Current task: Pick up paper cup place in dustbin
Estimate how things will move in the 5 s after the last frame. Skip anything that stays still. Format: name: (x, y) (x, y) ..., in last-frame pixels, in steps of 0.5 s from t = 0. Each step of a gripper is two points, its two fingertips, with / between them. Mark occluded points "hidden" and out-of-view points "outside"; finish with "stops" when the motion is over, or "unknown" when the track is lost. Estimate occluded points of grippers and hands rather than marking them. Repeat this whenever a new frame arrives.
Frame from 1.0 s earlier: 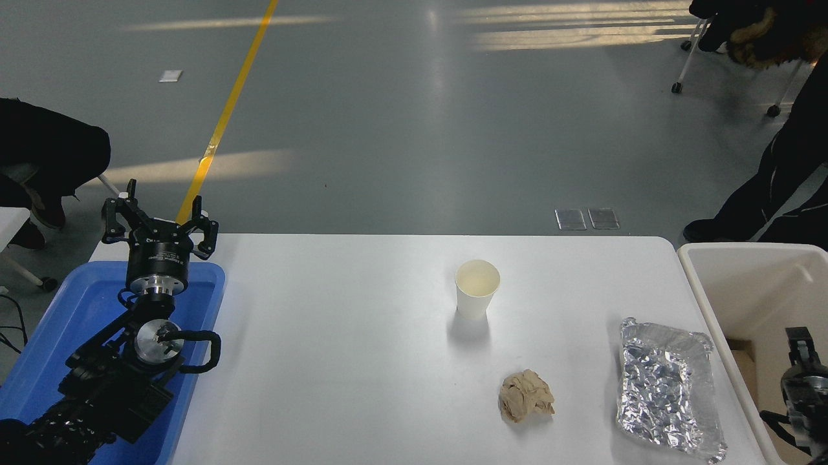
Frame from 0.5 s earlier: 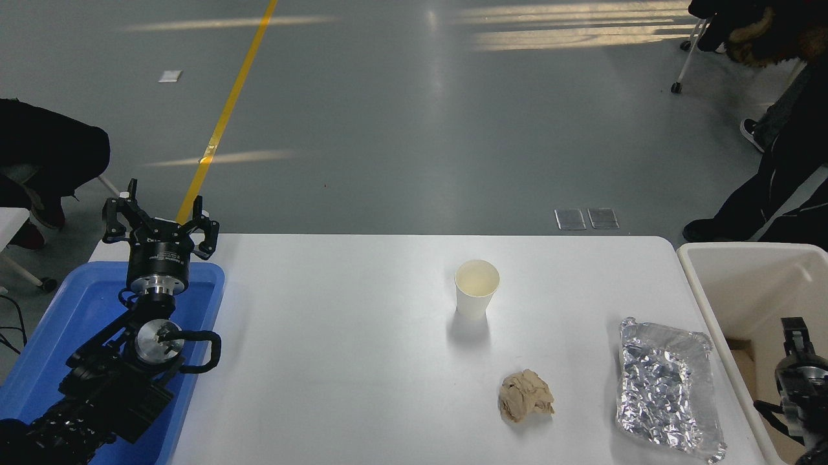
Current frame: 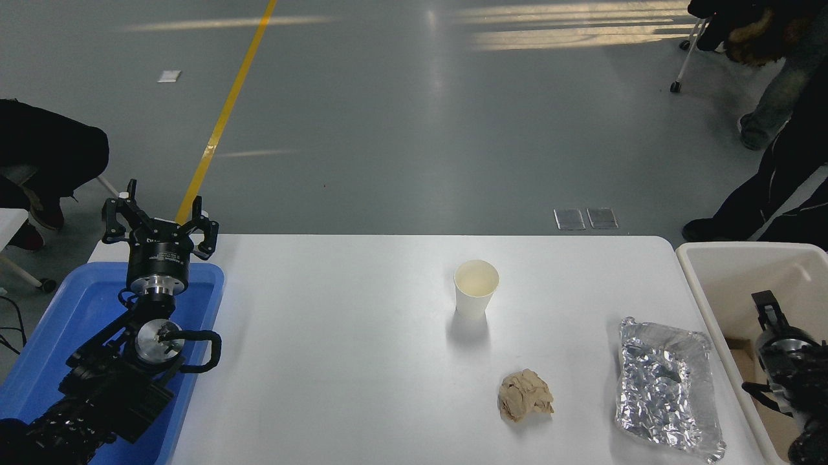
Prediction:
robot's right gripper: (768, 307)/(788, 356) (752, 272)/(777, 319) (723, 196)/(778, 231) (627, 162)/(704, 185) (582, 190)/(667, 199) (582, 237)/(650, 248) (518, 254)/(570, 269) (494, 265)/(540, 281) (505, 278)/(549, 295) (509, 282)/(549, 300) (519, 300)/(519, 300)

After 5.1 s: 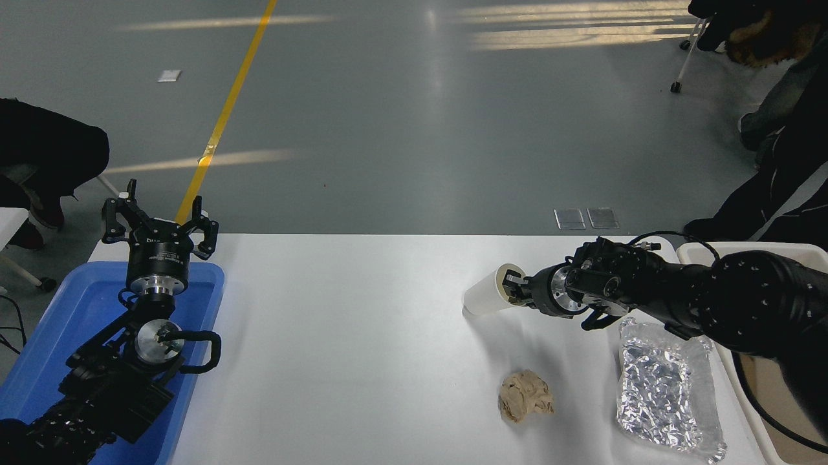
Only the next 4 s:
white paper cup: (493, 291) (473, 278) (528, 225) (611, 203) (723, 239) (786, 302) (811, 358) hidden hidden
robot's right gripper: (519, 301)/(519, 301) (490, 289)/(490, 289) (561, 235)/(561, 235) (643, 203)/(643, 203) (753, 245)/(753, 245) (824, 316)/(824, 316) (822, 345)/outside (801, 311)/outside (713, 253)/(769, 287)

